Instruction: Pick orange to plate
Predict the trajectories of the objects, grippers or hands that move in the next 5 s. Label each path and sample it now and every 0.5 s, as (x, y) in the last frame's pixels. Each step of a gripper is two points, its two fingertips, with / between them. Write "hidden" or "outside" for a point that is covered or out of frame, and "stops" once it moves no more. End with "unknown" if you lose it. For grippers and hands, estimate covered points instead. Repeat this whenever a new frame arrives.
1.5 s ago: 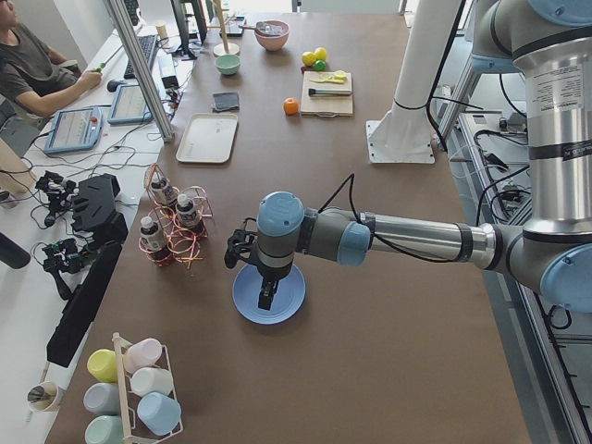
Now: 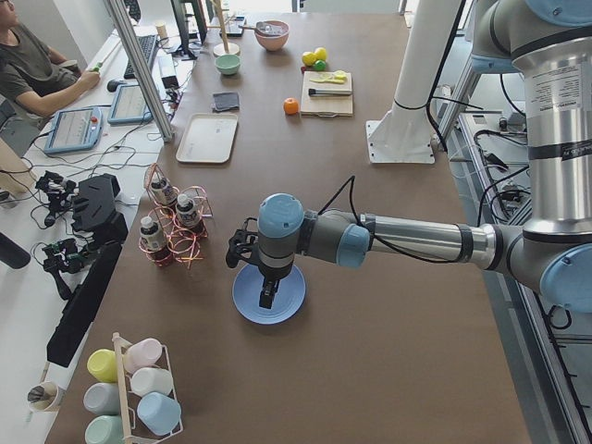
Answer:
blue plate: (268, 292) (268, 292) (268, 292) (268, 292) (269, 291) (270, 290) (270, 280) (271, 268) (273, 243) (280, 188) (293, 147)
robot's left gripper: (268, 303)/(277, 272) (267, 298)/(278, 268) (268, 307)/(278, 277) (254, 329)/(263, 298) (259, 334)/(266, 304) (263, 335)/(271, 308) (264, 333)/(270, 314) (265, 318)/(266, 315) (260, 255)/(260, 254) (273, 198)/(273, 197) (296, 162)/(296, 162)
robot's right gripper: (301, 8)/outside (303, 8)/(298, 0) (303, 9)/(298, 1) (303, 9)/(298, 2) (304, 9)/(299, 2) (304, 10)/(299, 3) (303, 9)/(299, 3) (302, 9)/(297, 2) (294, 11)/(290, 4) (283, 29)/(280, 22) (279, 57)/(279, 49)

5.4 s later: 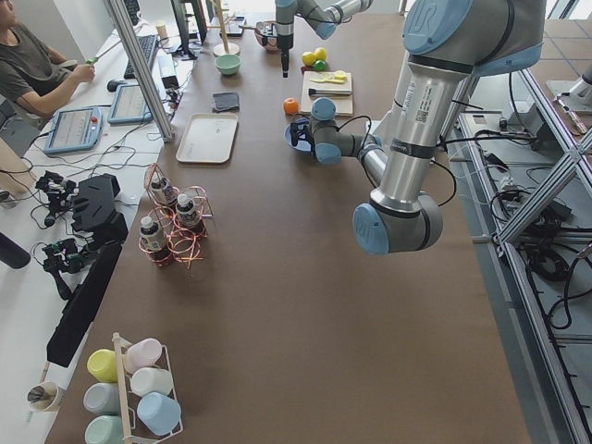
orange: (290, 106) (290, 106) (290, 106) (290, 106) (291, 107) (292, 108) (302, 118) (313, 128) (317, 133) stops
robot's left gripper: (313, 156)/(313, 155) (316, 157)/(316, 156) (318, 158)/(318, 157) (318, 160)/(318, 154) (318, 164)/(317, 147) (307, 167)/(306, 150) (290, 184)/(293, 166) (289, 186)/(292, 168) (288, 186)/(291, 168) (288, 186)/(291, 168) (275, 196)/(278, 178)
robot's right gripper: (284, 77)/(283, 68) (287, 96)/(287, 86) (289, 105)/(289, 95) (289, 111)/(289, 101) (288, 111)/(288, 103) (291, 113)/(292, 105) (313, 135)/(314, 126) (314, 140)/(315, 131) (314, 140)/(315, 131) (314, 141)/(315, 129) (298, 121)/(301, 110)

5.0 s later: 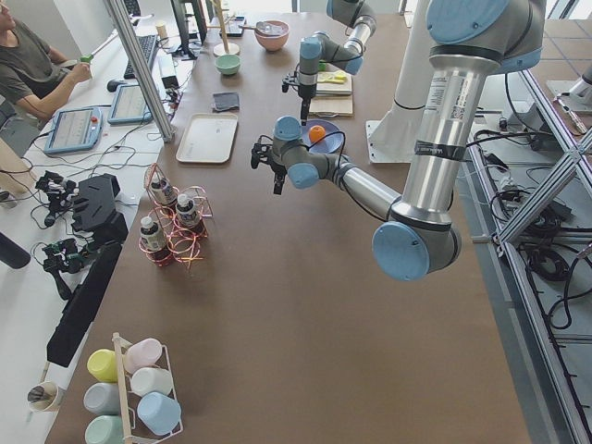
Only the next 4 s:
robot's left gripper: (277, 194)/(281, 176) (245, 219)/(253, 197) (232, 270)/(244, 243) (238, 311)/(249, 280) (236, 322)/(246, 288) (236, 325)/(245, 292) (235, 328)/(245, 295) (234, 324)/(244, 291) (234, 323)/(244, 290)
robot's right gripper: (301, 126)/(304, 114) (272, 64)/(273, 54) (271, 20)/(268, 12) (282, 7)/outside (282, 5)/outside (282, 7)/outside (283, 8)/(278, 0) stops

